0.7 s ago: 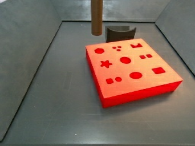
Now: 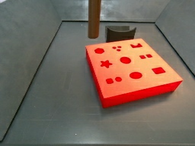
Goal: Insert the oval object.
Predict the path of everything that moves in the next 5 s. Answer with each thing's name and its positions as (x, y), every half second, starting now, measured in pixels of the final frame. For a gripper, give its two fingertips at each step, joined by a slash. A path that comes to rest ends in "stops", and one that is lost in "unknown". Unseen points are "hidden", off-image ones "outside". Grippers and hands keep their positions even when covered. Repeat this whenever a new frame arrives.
brown oval peg: (95, 9) (102, 12) (110, 15) (118, 18) (129, 21) (134, 25) (142, 33) (147, 40) (148, 46) (148, 49) (144, 50)
gripper: outside outside outside outside outside (143, 10)/(133, 4) (154, 23)/(143, 16) (164, 31)/(154, 23) (159, 39)/(150, 31) (152, 40)/(145, 32) (156, 42)/(148, 34)

